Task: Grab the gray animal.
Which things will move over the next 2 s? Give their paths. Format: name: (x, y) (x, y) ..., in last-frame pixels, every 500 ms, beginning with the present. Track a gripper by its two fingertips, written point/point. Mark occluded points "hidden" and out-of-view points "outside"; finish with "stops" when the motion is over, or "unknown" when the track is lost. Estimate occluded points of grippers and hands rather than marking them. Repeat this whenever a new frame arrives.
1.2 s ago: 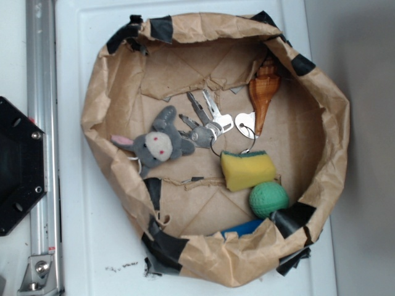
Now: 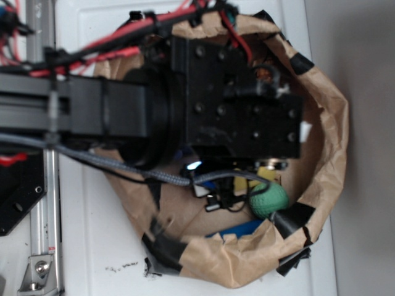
gray plush donkey: hidden hidden (157, 142) (167, 141) (190, 132)
bunch of keys: hidden hidden (216, 125) (223, 126) (225, 126)
robot's right gripper: (182, 108)/(203, 166) (132, 95)/(146, 148) (141, 95)/(149, 127) (152, 100)/(161, 133) (170, 86)/(179, 128)

